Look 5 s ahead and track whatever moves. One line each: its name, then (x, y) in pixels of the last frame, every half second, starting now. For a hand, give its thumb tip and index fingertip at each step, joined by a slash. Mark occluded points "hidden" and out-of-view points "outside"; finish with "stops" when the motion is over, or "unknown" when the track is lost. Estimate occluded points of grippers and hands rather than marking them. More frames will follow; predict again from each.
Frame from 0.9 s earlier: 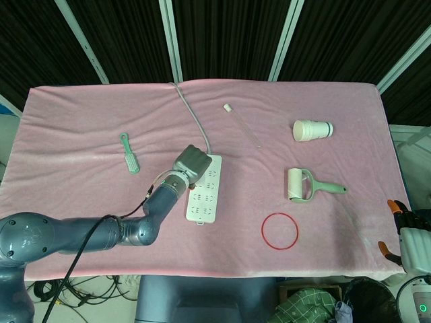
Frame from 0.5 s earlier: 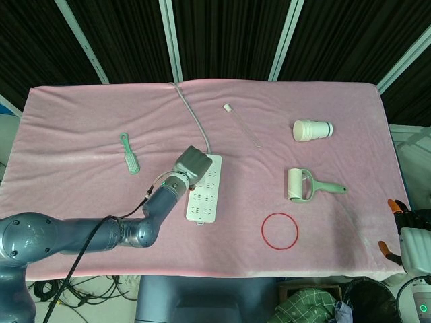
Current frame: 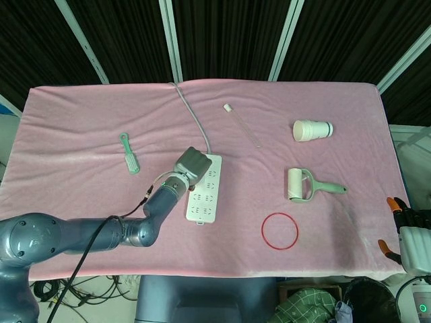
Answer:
left robot hand: (193, 187)/(200, 175) (193, 187)/(200, 175) (194, 188)/(201, 175) (194, 188)/(201, 176) (194, 189)/(201, 177) (196, 190)/(202, 178) (198, 192)/(204, 179) (195, 194)/(212, 169) (152, 198)/(170, 162) (91, 214)/(103, 172) (46, 235)/(53, 191)

